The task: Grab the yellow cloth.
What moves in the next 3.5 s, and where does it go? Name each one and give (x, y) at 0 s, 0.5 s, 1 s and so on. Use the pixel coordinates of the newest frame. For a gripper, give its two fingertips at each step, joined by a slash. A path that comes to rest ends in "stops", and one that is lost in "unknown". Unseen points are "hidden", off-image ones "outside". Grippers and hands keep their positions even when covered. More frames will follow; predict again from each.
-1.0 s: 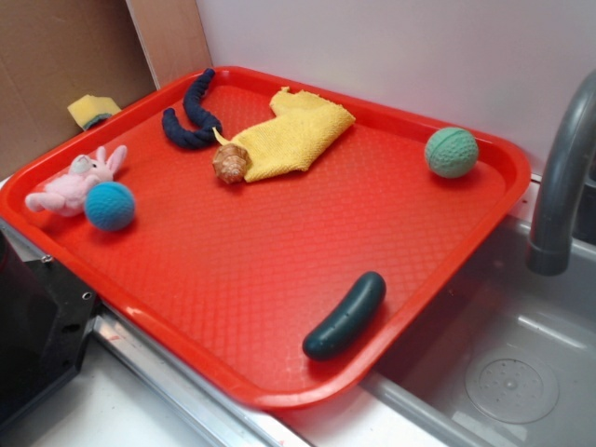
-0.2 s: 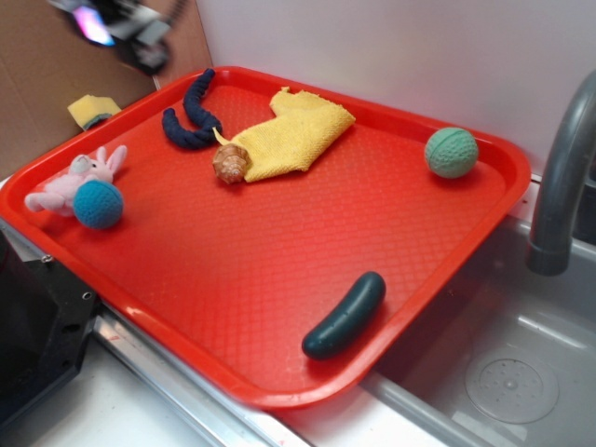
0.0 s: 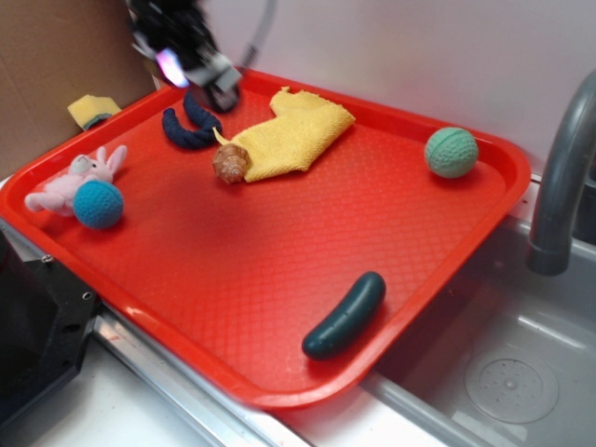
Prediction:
yellow cloth: (292, 134) (292, 134) (294, 139) (284, 132) (268, 128) (238, 111) (172, 19) hidden
brown spiral seashell: (232, 162) (232, 162) (232, 162) (231, 162) (220, 165) (192, 172) (154, 168) (154, 169)
robot's right gripper: (177, 86)/(218, 106) (277, 127)/(316, 149) (303, 141)/(342, 164) (279, 138)/(314, 161) (263, 141)/(280, 153) (241, 109)/(253, 117) outside outside

